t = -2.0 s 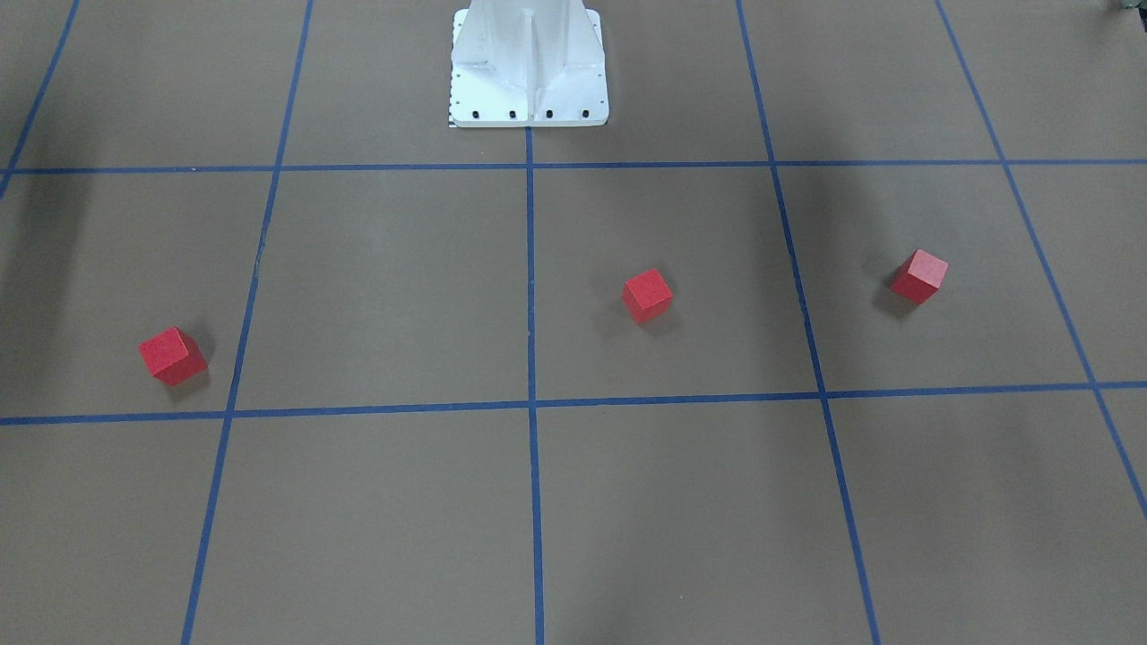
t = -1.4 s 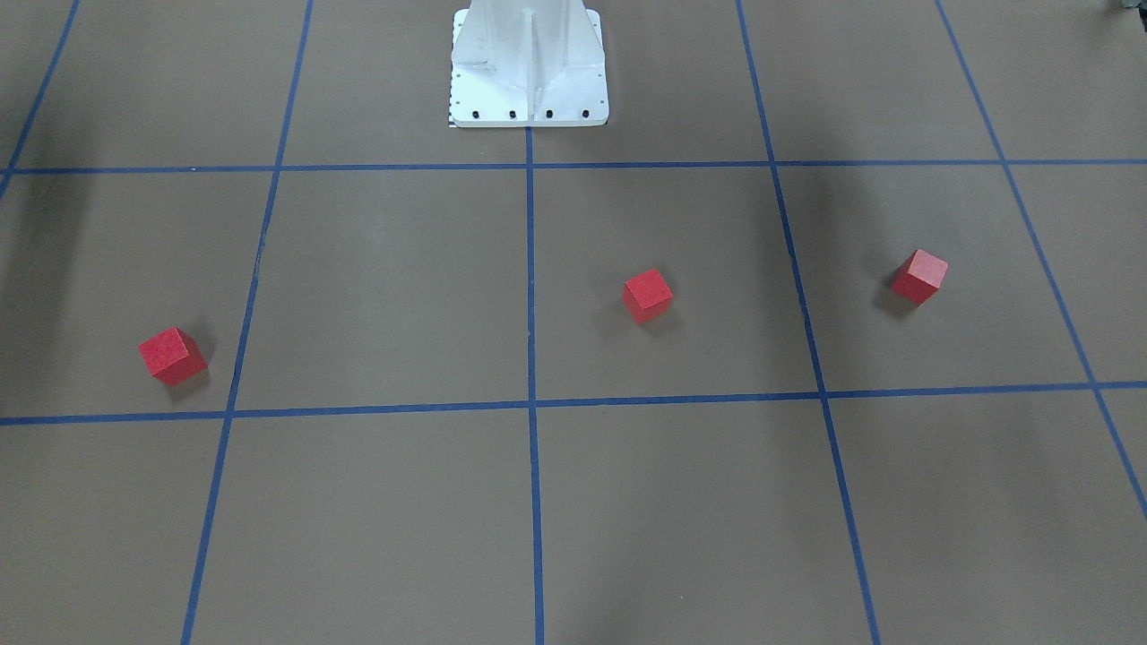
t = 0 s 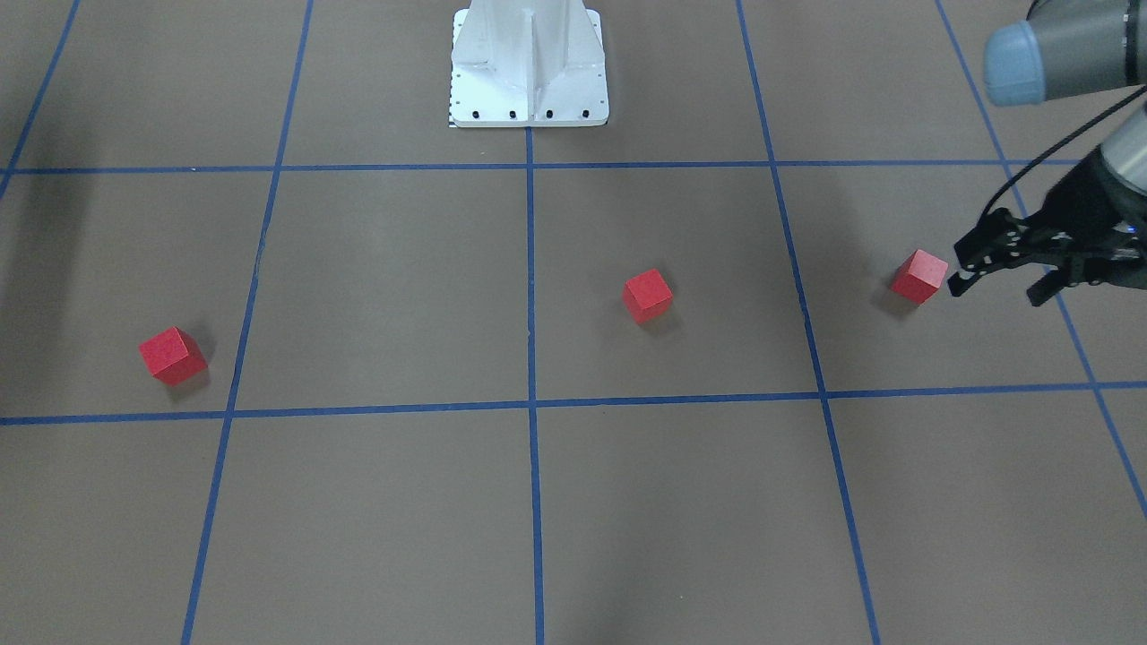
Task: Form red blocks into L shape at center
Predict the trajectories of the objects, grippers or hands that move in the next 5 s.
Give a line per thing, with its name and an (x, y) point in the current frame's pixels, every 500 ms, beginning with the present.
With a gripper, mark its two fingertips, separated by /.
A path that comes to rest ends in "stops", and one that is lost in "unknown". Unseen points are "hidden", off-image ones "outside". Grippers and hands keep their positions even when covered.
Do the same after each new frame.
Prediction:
red cube: (647, 296) (647, 296) (647, 296) (647, 296) (647, 296) (647, 296) (647, 296) (647, 298) (641, 304) (590, 331) (540, 357)
robot's left gripper: (1033, 301)/(959, 291) (842, 255)/(775, 266) (721, 233)/(663, 250) (680, 254)/(624, 273) (673, 268)/(618, 288) (674, 277)/(620, 297) (677, 283)/(623, 304) (666, 294)/(630, 308) (635, 303)/(601, 312) (575, 333)/(539, 338) (554, 357)/(517, 360)

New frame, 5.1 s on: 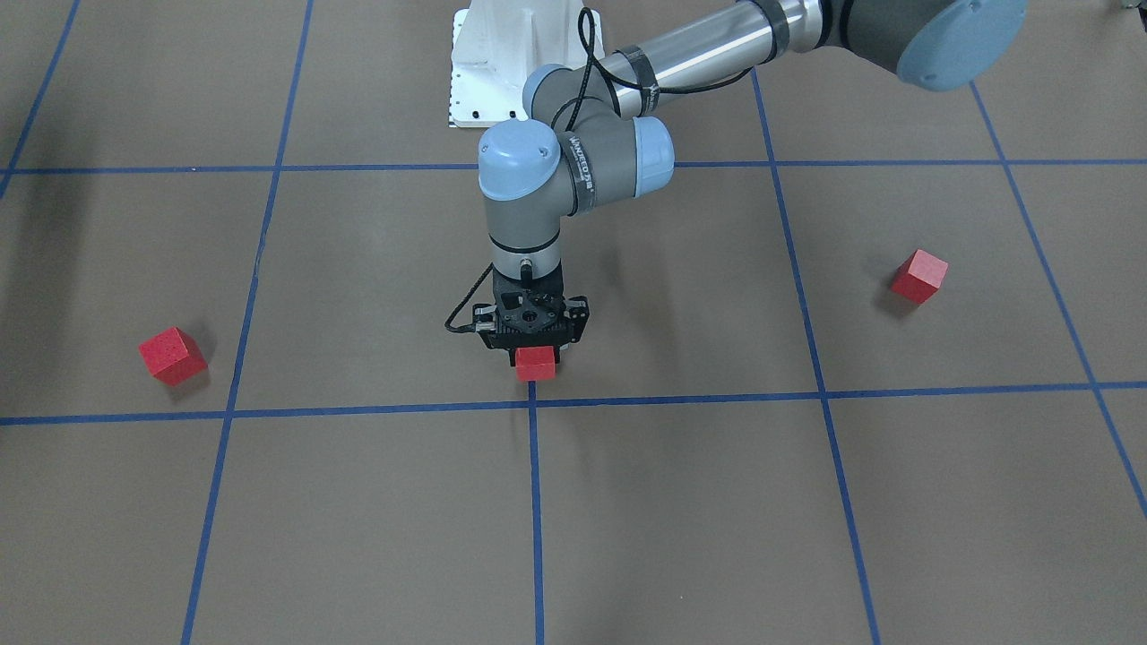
red cube: (172, 357) (172, 357) (172, 357) (172, 357) (172, 357) (172, 357) (172, 357) (172, 357) (173, 357) (177, 357) (233, 352)
robot's left gripper: (554, 359)/(516, 361) (553, 362)/(515, 363) (565, 359)/(498, 360) (623, 362)/(549, 367) (820, 356)/(743, 357) (946, 354)/(866, 351) (954, 353)/(874, 350) (955, 354)/(875, 351) (955, 355)/(875, 352) (955, 355)/(876, 352) (973, 355)/(892, 352)
robot's right gripper: outside outside outside outside (44, 277)/outside (129, 300)/(56, 335) (173, 320)/(104, 355) (189, 329)/(123, 363) (197, 329)/(134, 362) (194, 336)/(152, 358) (209, 336)/(171, 355)

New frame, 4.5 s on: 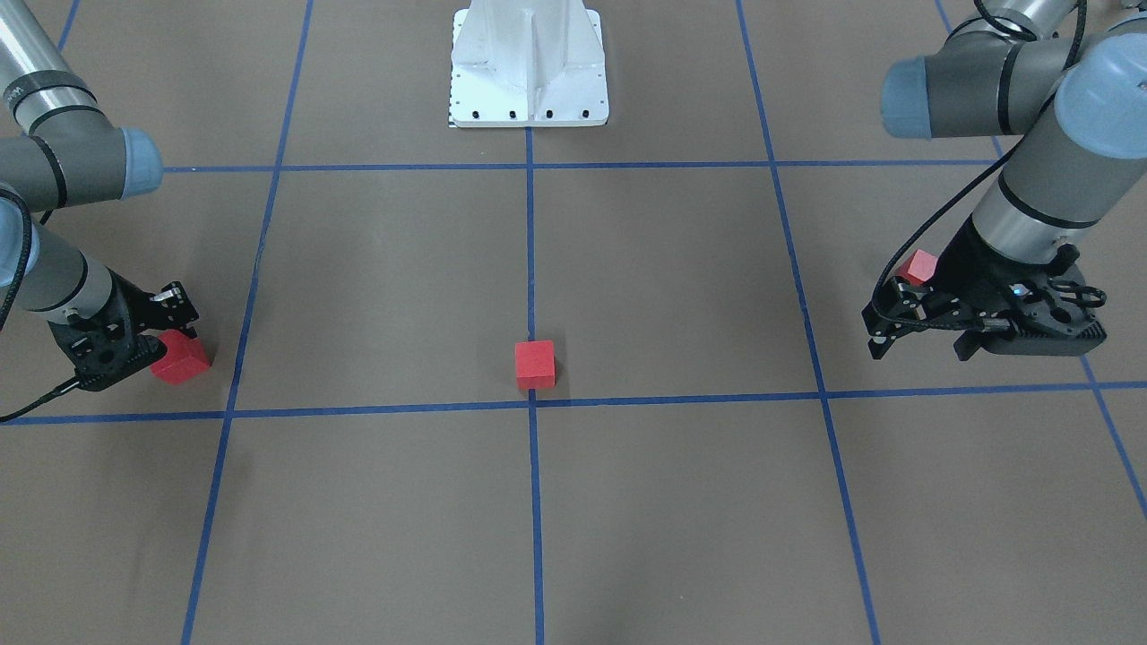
red cube: (177, 357) (233, 352) (290, 347) (383, 316) (477, 284) (525, 278) (527, 297) (529, 309) (530, 315) (530, 321) (530, 325)
robot's left gripper: (955, 355)/(876, 352) (973, 355)/(892, 352) (1035, 355)/(951, 349) (1081, 353)/(994, 346) (1091, 353)/(1004, 346) stops
robot's right gripper: (194, 336)/(152, 358) (209, 336)/(171, 355) (308, 328)/(269, 342) (448, 282)/(411, 292) (522, 245)/(486, 253) (548, 268)/(512, 273) (549, 288)/(513, 293) (545, 300)/(509, 304) (543, 305)/(507, 309) (547, 310)/(512, 315) (548, 312)/(512, 317)

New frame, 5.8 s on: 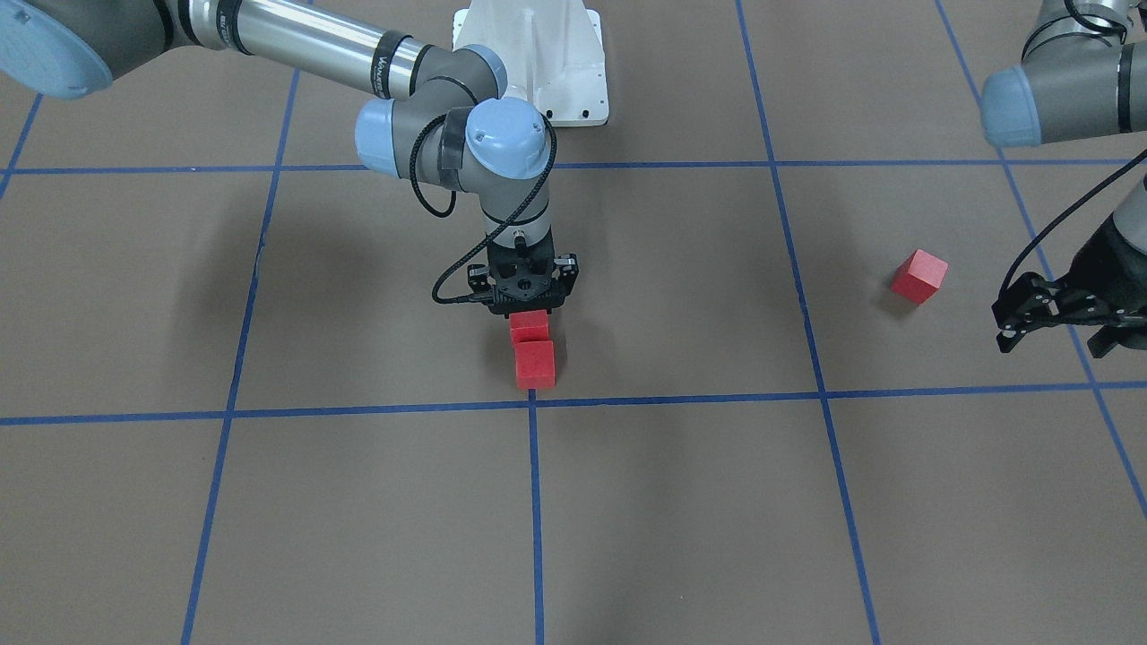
robot's left gripper: (1090, 352)/(1004, 346) (1090, 352)/(1004, 346) (1090, 352)/(1004, 346) (1090, 352)/(1004, 346) (1091, 350)/(1006, 344) (1089, 336)/(1010, 334) (1046, 305)/(979, 302) (984, 294)/(920, 283) (980, 287)/(917, 267) (957, 283)/(896, 262) (954, 284)/(894, 262)
robot's right gripper: (547, 314)/(511, 318) (546, 315)/(510, 320) (546, 316)/(510, 320) (553, 316)/(502, 322) (559, 317)/(497, 324) (545, 312)/(476, 319) (455, 312)/(380, 319) (368, 322)/(290, 333) (350, 325)/(271, 337) stops

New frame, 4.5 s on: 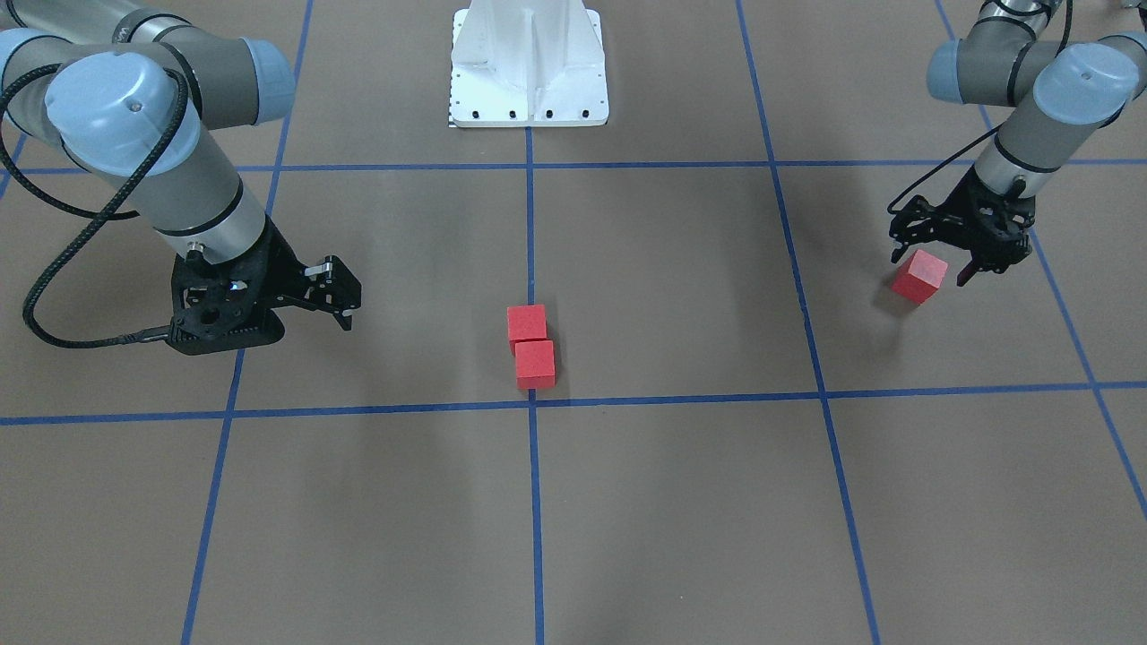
red cube: (918, 276) (918, 276) (918, 276) (918, 276) (919, 277) (903, 288) (870, 308) (829, 326) (757, 341) (660, 359) (623, 360)
robot's left gripper: (957, 283)/(896, 262) (954, 284)/(894, 262) (955, 285)/(896, 265) (946, 291)/(888, 270) (943, 291)/(888, 271) (927, 289)/(893, 277) (903, 317)/(866, 312) (843, 326)/(817, 345) (733, 339)/(723, 370) (653, 351)/(652, 386) (623, 336)/(621, 371)
robot's right gripper: (347, 326)/(269, 338) (343, 327)/(265, 338) (342, 327)/(264, 337) (340, 327)/(262, 338) (340, 327)/(262, 337) (341, 327)/(263, 337) (330, 332)/(251, 343) (290, 337)/(210, 350) (212, 339)/(131, 357) (174, 336)/(91, 358) (173, 334)/(89, 355)

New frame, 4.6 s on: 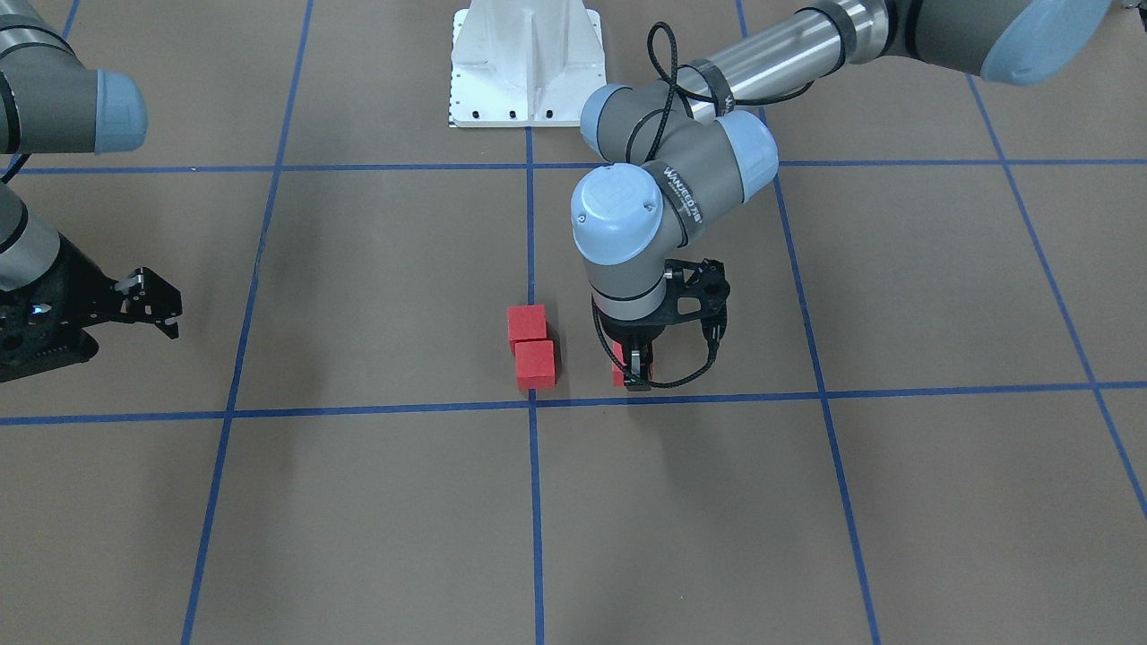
red cube: (633, 364) (619, 359) (606, 354) (593, 365) (584, 364) stops
robot's left gripper: (644, 346)/(643, 381) (618, 335)/(616, 369) (611, 340)/(608, 375) (606, 352)/(604, 386) (594, 349)/(592, 382) (583, 344)/(579, 377) (582, 343)/(579, 377) (583, 342)/(579, 379) (583, 334)/(578, 380) (595, 327)/(589, 386) (677, 311)/(656, 368)

